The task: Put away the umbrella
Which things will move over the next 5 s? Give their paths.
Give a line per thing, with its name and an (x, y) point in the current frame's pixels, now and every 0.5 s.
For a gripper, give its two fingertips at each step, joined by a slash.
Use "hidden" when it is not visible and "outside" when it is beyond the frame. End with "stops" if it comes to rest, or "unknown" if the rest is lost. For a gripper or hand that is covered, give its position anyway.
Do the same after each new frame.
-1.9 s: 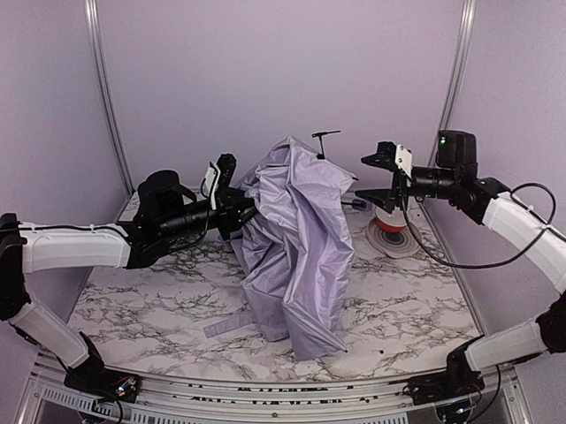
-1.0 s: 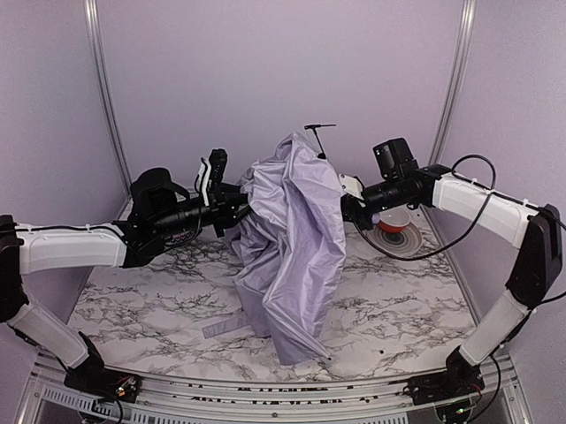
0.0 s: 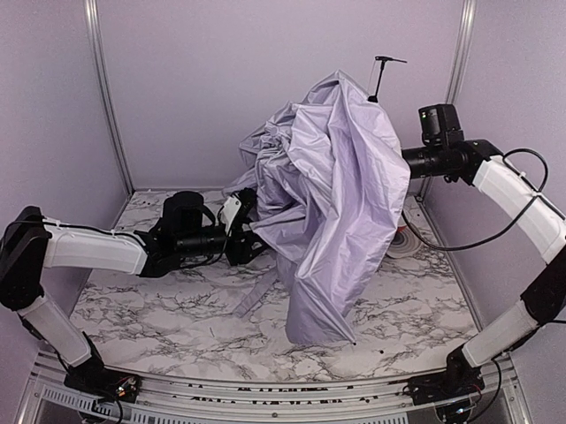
lavender folding umbrella: (324, 196) (321, 199) (319, 201) (317, 213) (312, 222) (296, 221) (296, 208) (304, 151) (304, 135) (306, 132) (322, 156)
robot's left gripper: (265, 228)/(274, 241) (285, 204)/(287, 206) (264, 214)/(278, 240) (211, 199)/(231, 233) (248, 199)/(252, 206) (291, 200)/(291, 201) (236, 191)/(257, 213) (201, 203)/(222, 223) (221, 225)/(243, 248) (253, 244)/(261, 254) (244, 249)/(244, 249)
robot's right gripper: (349, 174)/(349, 172) (317, 209)/(317, 207) (346, 191)/(346, 189) (352, 196)/(352, 194) (331, 213)/(330, 210) (314, 218)/(314, 216) (333, 189)/(333, 187) (347, 152)/(347, 150) (347, 119)/(348, 117) (346, 118)/(346, 116) (356, 129)/(356, 126)

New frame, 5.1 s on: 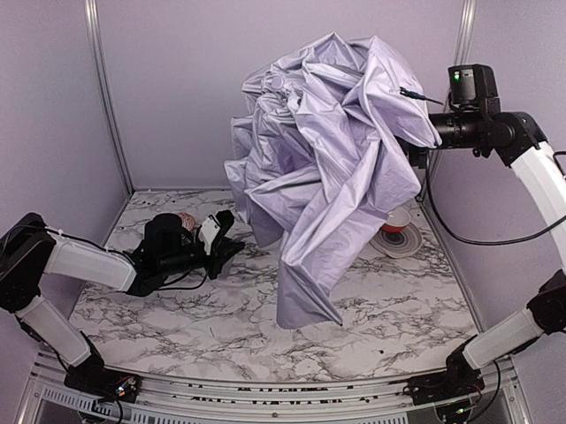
lavender folding umbrella: (327, 163) (314, 220) (278, 295) (262, 324) (264, 314) (264, 310) (264, 307) (263, 303) (263, 301) (265, 298) (266, 292)
robot's left gripper: (244, 246)/(244, 246) (250, 204)/(250, 204) (260, 207)/(260, 207) (271, 218)/(271, 219) (254, 169)/(276, 190) (216, 163)/(239, 182) (257, 285)/(259, 321) (237, 356)/(224, 391) (230, 366)/(230, 366) (249, 331)/(249, 331) (250, 268)/(250, 268)
robot's right gripper: (362, 138)/(362, 135) (340, 201)/(340, 198) (297, 310)/(297, 309) (301, 324)/(301, 323) (305, 322)/(305, 321) (305, 317)/(305, 316) (303, 314)/(303, 313) (301, 313)/(301, 312) (298, 313)/(298, 312) (299, 316)/(299, 314) (293, 318)/(293, 316)

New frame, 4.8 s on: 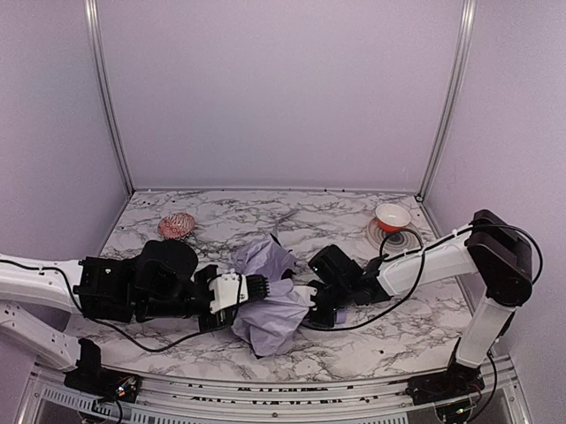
lavender folding umbrella: (270, 296) (261, 287) (260, 294) (261, 294) (261, 294) (261, 291) (263, 288) (267, 287) (274, 290) (276, 288) (275, 284)
robot's left gripper: (255, 298)/(255, 298) (245, 249)/(245, 249) (252, 269)/(252, 269) (247, 277)/(247, 277) (247, 270)/(247, 270) (221, 215)/(247, 237) (250, 258)/(266, 278) (266, 299)/(266, 299) (301, 301)/(301, 302) (236, 226)/(258, 256) (246, 262)/(260, 282)
robot's right gripper: (296, 317)/(296, 316) (291, 318)/(291, 316) (292, 318)/(292, 315) (296, 311)/(308, 271) (272, 278)/(277, 268) (280, 286)/(280, 286) (280, 280)/(280, 280) (280, 272)/(280, 272) (279, 267)/(279, 267) stops

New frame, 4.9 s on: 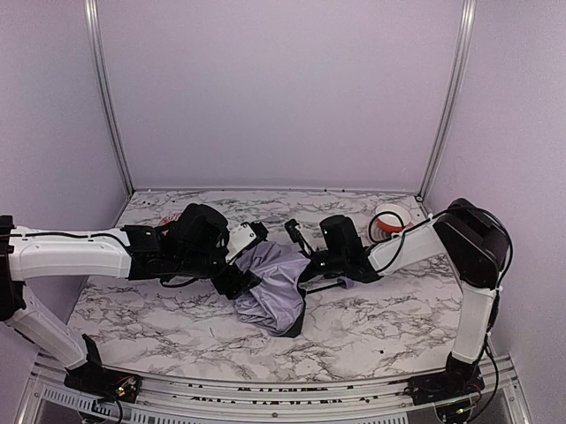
lavender folding umbrella: (275, 287) (273, 272) (263, 248) (246, 221) (245, 219) (246, 218) (249, 219) (250, 220) (252, 220) (258, 235) (260, 247)
robot's left gripper: (241, 256)/(259, 282) (256, 275)/(256, 275) (244, 236)/(244, 236) (227, 212)/(227, 213) (225, 207)/(225, 207) (228, 208)/(228, 208) (232, 207)/(233, 207) (235, 208)/(235, 208) (230, 205)/(230, 205) (229, 224)/(229, 224) (236, 229)/(236, 229)
robot's right gripper: (278, 267)/(278, 267) (274, 259)/(279, 257) (295, 255)/(323, 242) (261, 272)/(284, 261) (279, 286)/(292, 268) (254, 279)/(264, 261) (257, 273)/(267, 258) (264, 264)/(264, 262) (276, 254)/(276, 254) (317, 272)/(317, 272) (313, 257)/(324, 242)

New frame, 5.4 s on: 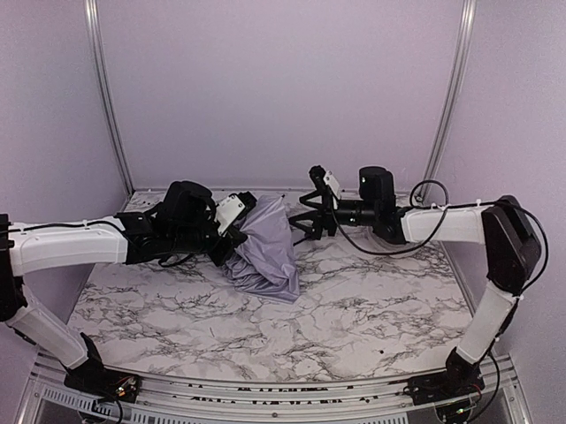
lavender folding umbrella: (264, 251) (274, 267) (284, 271) (294, 274) (298, 274) (298, 275) (298, 275) (300, 276) stops
robot's left gripper: (244, 237)/(244, 238) (254, 257)/(254, 257) (260, 254)/(260, 254) (265, 270)/(265, 270) (265, 270)/(265, 270) (267, 271)/(267, 271) (267, 271)/(267, 271) (273, 283)/(273, 283) (273, 279)/(273, 279) (230, 231)/(247, 245) (278, 258)/(275, 291)
robot's right gripper: (291, 221)/(301, 201) (282, 242)/(289, 235) (287, 278)/(289, 275) (304, 279)/(308, 277) (329, 246)/(344, 230) (330, 304)/(331, 260) (304, 274)/(303, 267) (297, 263)/(297, 263) (299, 269)/(299, 269) stops

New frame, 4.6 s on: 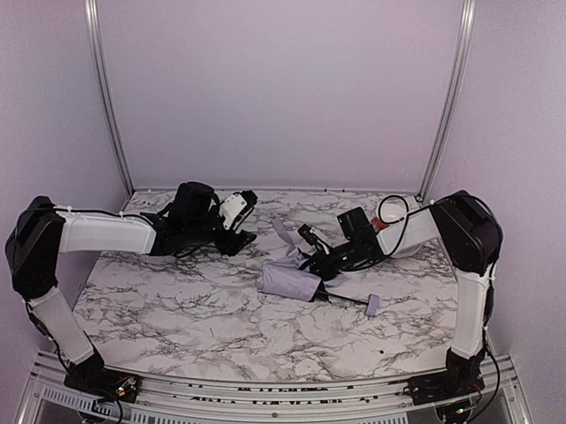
lavender folding umbrella: (302, 278) (302, 277) (302, 277) (302, 277) (301, 277) (301, 280) (302, 281) (308, 287) stops
robot's left gripper: (241, 221)/(255, 239) (284, 257)/(278, 289) (286, 276)/(281, 292) (284, 278)/(280, 296) (283, 280)/(281, 295) (285, 284)/(282, 298) (284, 288)/(283, 301) (289, 299)/(289, 310) (290, 301)/(291, 309) stops
robot's right gripper: (300, 272)/(300, 272) (298, 273)/(298, 273) (297, 271)/(298, 270) (329, 244)/(339, 239) (328, 272)/(328, 272) (303, 270)/(303, 270) (297, 274)/(299, 272) (331, 234)/(336, 231) (318, 307)/(318, 279) (306, 308)/(302, 280) (302, 302)/(299, 285)

